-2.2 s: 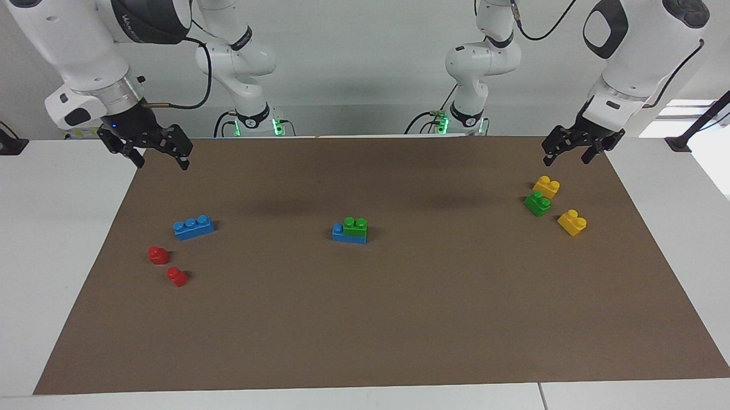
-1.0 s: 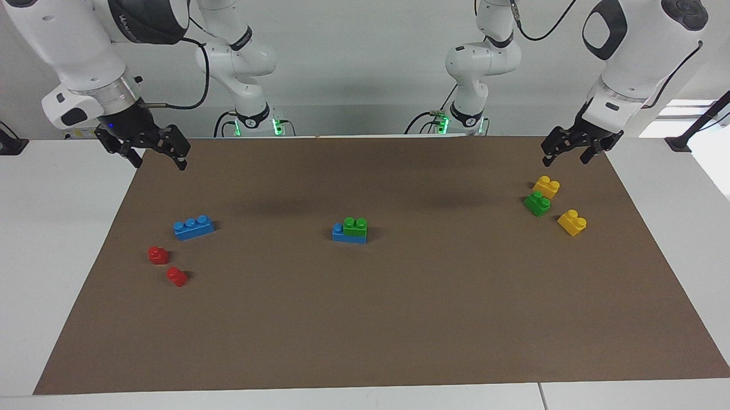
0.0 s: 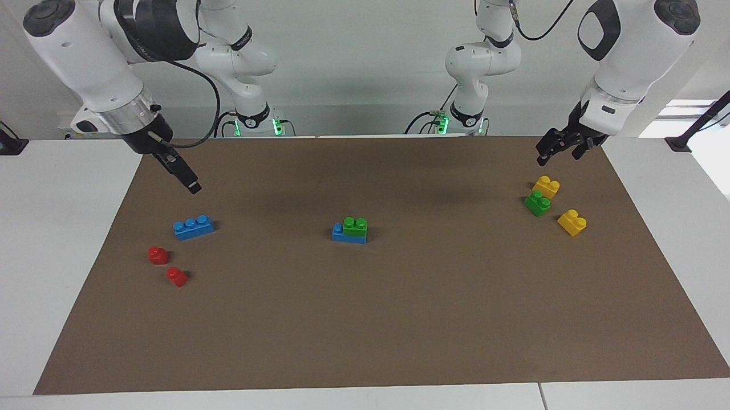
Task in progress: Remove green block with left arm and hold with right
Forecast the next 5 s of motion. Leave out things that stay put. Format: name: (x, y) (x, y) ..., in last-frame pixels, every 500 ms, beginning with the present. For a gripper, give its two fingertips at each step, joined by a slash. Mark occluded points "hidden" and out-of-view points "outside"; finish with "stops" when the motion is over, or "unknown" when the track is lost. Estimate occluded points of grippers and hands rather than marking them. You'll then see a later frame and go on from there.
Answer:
robot's left gripper: (542, 163)/(575, 156) (512, 166)/(538, 151) (468, 173)/(477, 148) (440, 181)/(438, 155) (413, 201)/(410, 175) (398, 222)/(394, 195) (380, 234)/(375, 207) (374, 240)/(369, 212) (371, 240)/(366, 213) (361, 234)/(357, 208) (363, 237)/(358, 211)
robot's right gripper: (177, 171)/(197, 190) (229, 170)/(238, 196) (264, 181)/(264, 212) (301, 194)/(298, 224) (311, 204)/(310, 233) (319, 205)/(318, 233) (330, 207)/(328, 235) (332, 221)/(329, 248) (338, 225)/(334, 251) (338, 228)/(336, 250) (339, 231)/(337, 248)

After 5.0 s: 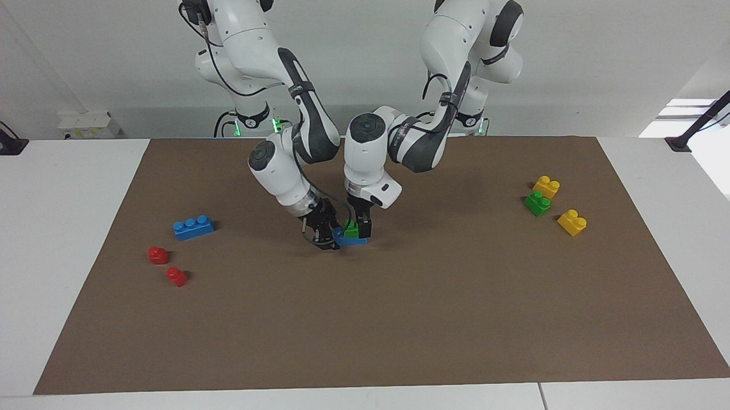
green block: (356, 229) (357, 231) (359, 232) (360, 232) (362, 229) (381, 216) (428, 197) (487, 188) (535, 192) (554, 204) (560, 220)
long blue block: (349, 236) (351, 238) (355, 240) (355, 240) (356, 240) (355, 240) (341, 240) (295, 240) (233, 241) (213, 247) (213, 254)
robot's left gripper: (363, 237)/(358, 211) (364, 240)/(359, 214) (364, 241)/(357, 216) (364, 241)/(358, 221) (364, 239)/(362, 229) (383, 224)/(379, 215) (433, 205)/(428, 196) (493, 198)/(491, 187) (540, 202)/(542, 192) (555, 214)/(559, 206) (563, 229)/(567, 221)
robot's right gripper: (339, 230)/(337, 249) (339, 235)/(337, 247) (341, 235)/(341, 245) (343, 235)/(343, 244) (343, 235)/(343, 244) (342, 236)/(343, 245) (335, 240)/(336, 248) (280, 239)/(280, 249) (219, 239)/(217, 249) (197, 244)/(195, 255) (201, 251)/(199, 262)

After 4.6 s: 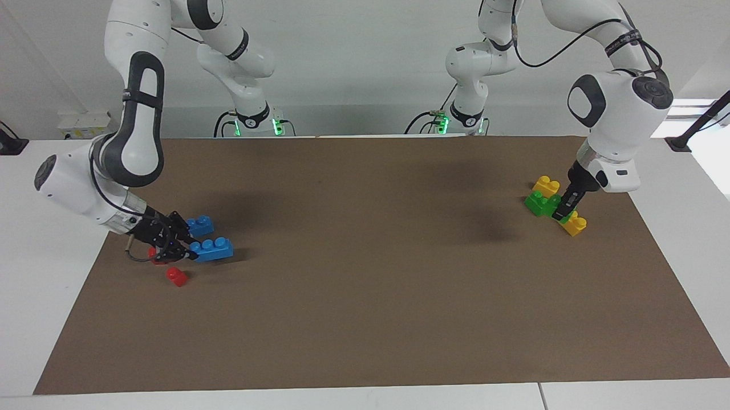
green block: (558, 208) (561, 226) (559, 235) (556, 241) stops
robot's left gripper: (558, 218)/(563, 210) (561, 234)/(566, 227) (556, 246)/(561, 239) (556, 250)/(561, 243) (555, 252)/(560, 245) (553, 254)/(560, 244) (550, 260)/(566, 242) (546, 254)/(573, 240) (546, 229)/(581, 222) (554, 189)/(592, 181) (542, 162)/(578, 157)
robot's right gripper: (198, 247)/(197, 257) (201, 253)/(199, 263) (201, 255)/(199, 266) (205, 255)/(203, 265) (206, 256)/(204, 266) (206, 248)/(201, 273) (200, 240)/(194, 267) (187, 222)/(188, 249) (171, 193)/(190, 211) (159, 165)/(193, 171) (155, 161)/(194, 160)

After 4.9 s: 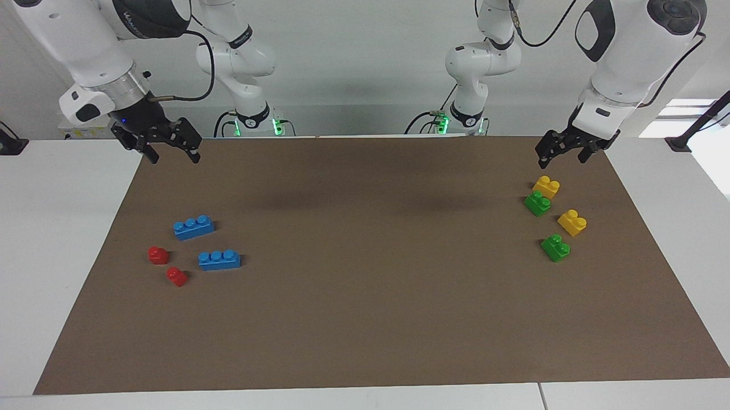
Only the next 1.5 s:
robot's right gripper: (157, 160)/(196, 160) (141, 163)/(182, 164) stops

